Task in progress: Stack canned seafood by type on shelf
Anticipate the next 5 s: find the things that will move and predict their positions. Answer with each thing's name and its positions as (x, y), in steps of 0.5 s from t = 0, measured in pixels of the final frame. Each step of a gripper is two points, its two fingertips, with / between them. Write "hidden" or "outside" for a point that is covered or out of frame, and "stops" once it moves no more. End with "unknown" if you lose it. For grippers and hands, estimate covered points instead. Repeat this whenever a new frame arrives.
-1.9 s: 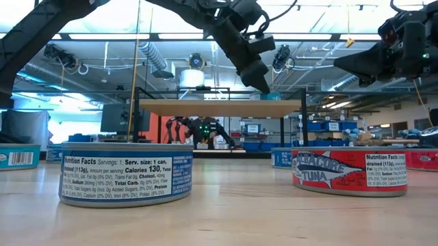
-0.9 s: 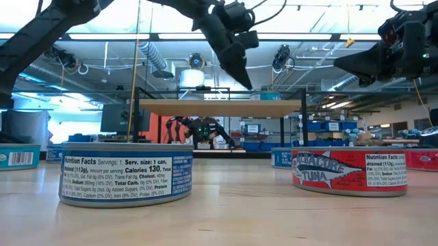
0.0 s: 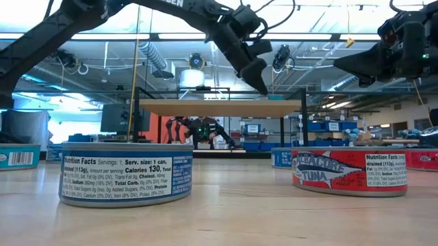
robot's left gripper: (266, 93)/(266, 93) (269, 91)/(269, 91) (271, 99)/(271, 99) (275, 98)/(275, 98) (282, 80)/(282, 80) (308, 59)/(308, 59) (317, 54)/(317, 54) (264, 39)/(264, 39) (212, 52)/(212, 52) (213, 52)/(213, 52) (212, 57)/(212, 57)
robot's right gripper: (333, 63)/(333, 64) (333, 63)/(333, 64) (333, 63)/(333, 64) (333, 63)/(332, 64) (333, 63)/(332, 64) (333, 63)/(333, 64) (333, 63)/(333, 64) (333, 63)/(332, 64) (335, 46)/(334, 47) (328, 50)/(328, 51) (313, 79)/(313, 79)

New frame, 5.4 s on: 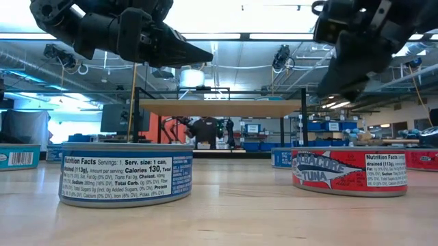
red albacore tuna can: (349, 172) (349, 172) (347, 171) (320, 161) (281, 133) (272, 137) (261, 140) (256, 140) (256, 140) (253, 140) (251, 140)
robot's left gripper: (212, 57)/(212, 57) (212, 57)/(212, 57) (212, 57)/(212, 57) (212, 59)/(212, 59) (212, 66)/(212, 66) (211, 70)/(211, 69) (211, 70)/(211, 70) (209, 72)/(208, 67) (217, 81)/(214, 63) (217, 102)/(214, 94) (212, 109)/(208, 106)
robot's right gripper: (317, 96)/(316, 100) (325, 133)/(321, 144) (325, 155)/(324, 158) (303, 139)/(303, 139) (274, 103)/(274, 103) (273, 115)/(273, 115) (278, 117)/(276, 112) (276, 119)/(273, 108) (272, 128)/(269, 118) (273, 138)/(268, 125) (248, 125)/(248, 116)

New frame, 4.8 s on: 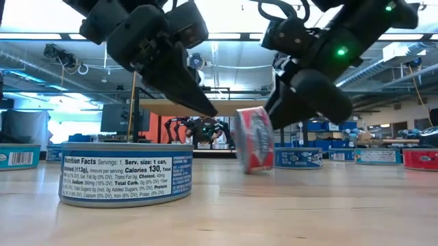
red albacore tuna can: (255, 140) (246, 141) (246, 141) (246, 141) (244, 141) (244, 141) (239, 129) (224, 71) (220, 71) (219, 83) (219, 92)
robot's left gripper: (215, 114)/(210, 109) (210, 108)/(206, 106) (211, 110)/(208, 110) (208, 103)/(206, 102) (201, 105)/(200, 104) stops
robot's right gripper: (259, 132)/(258, 122) (261, 98)/(262, 93) (265, 108)/(265, 107) (253, 119)/(254, 118) (252, 123)/(253, 122) (252, 127)/(253, 126) (249, 119)/(247, 117) (229, 53)/(230, 45) (223, 68)/(224, 61) (218, 89)/(218, 82) (220, 94)/(222, 82)

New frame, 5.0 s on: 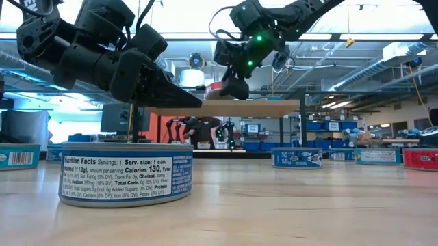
red albacore tuna can: (219, 93) (218, 98) (218, 100) stops
robot's right gripper: (220, 94)/(222, 82) (216, 87)/(219, 82) (223, 82)/(223, 82) (229, 92)/(229, 92) (223, 92)/(223, 92) (221, 92)/(221, 92) (220, 97)/(220, 97) (219, 95)/(220, 95) (226, 83)/(226, 83) (214, 69)/(214, 69) (252, 81)/(252, 81)

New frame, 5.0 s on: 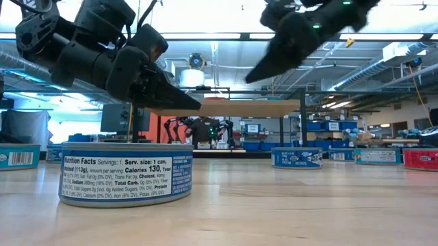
blue tuna can: (68, 153) (68, 153) (68, 153) (68, 153) (70, 153) (78, 151) (108, 143) (164, 100) (194, 95) (206, 127) (218, 140)
robot's left gripper: (200, 107)/(200, 107) (164, 98)/(164, 97) (98, 111)/(98, 111) (72, 132)/(72, 134) (74, 145)/(74, 150) (71, 152)/(71, 153) (105, 134)/(105, 134) (158, 71)/(158, 71) (184, 63)/(184, 63) (199, 100)/(199, 100) (202, 118)/(201, 115)
robot's right gripper: (248, 81)/(248, 81) (290, 78)/(290, 78) (287, 74)/(287, 75) (284, 70)/(284, 71) (281, 71)/(281, 71) (281, 71)/(281, 71) (281, 71)/(281, 71) (282, 70)/(281, 70) (280, 64)/(280, 64) stops

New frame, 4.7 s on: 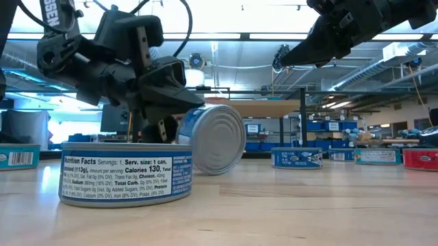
blue tuna can: (211, 139) (221, 140) (226, 141) (225, 140) (224, 140) (221, 140) (218, 141) (213, 142) (205, 135) (194, 114) (177, 81)
robot's left gripper: (202, 110)/(202, 110) (201, 121)/(200, 115) (207, 125)/(203, 110) (211, 125)/(207, 118) (205, 127)/(206, 126) (205, 128)/(206, 125) (207, 125)/(210, 117) (201, 135)/(204, 134) (201, 135)/(201, 136) (181, 103)/(180, 105) (166, 75)/(166, 81)
robot's right gripper: (280, 64)/(280, 64) (280, 64)/(280, 64) (277, 76)/(277, 76) (247, 128)/(246, 128) (217, 127)/(217, 126) (238, 108)/(238, 108) (215, 134)/(215, 134) (210, 108)/(210, 108) (218, 98)/(218, 98) (211, 91)/(211, 91) (213, 94)/(214, 93)

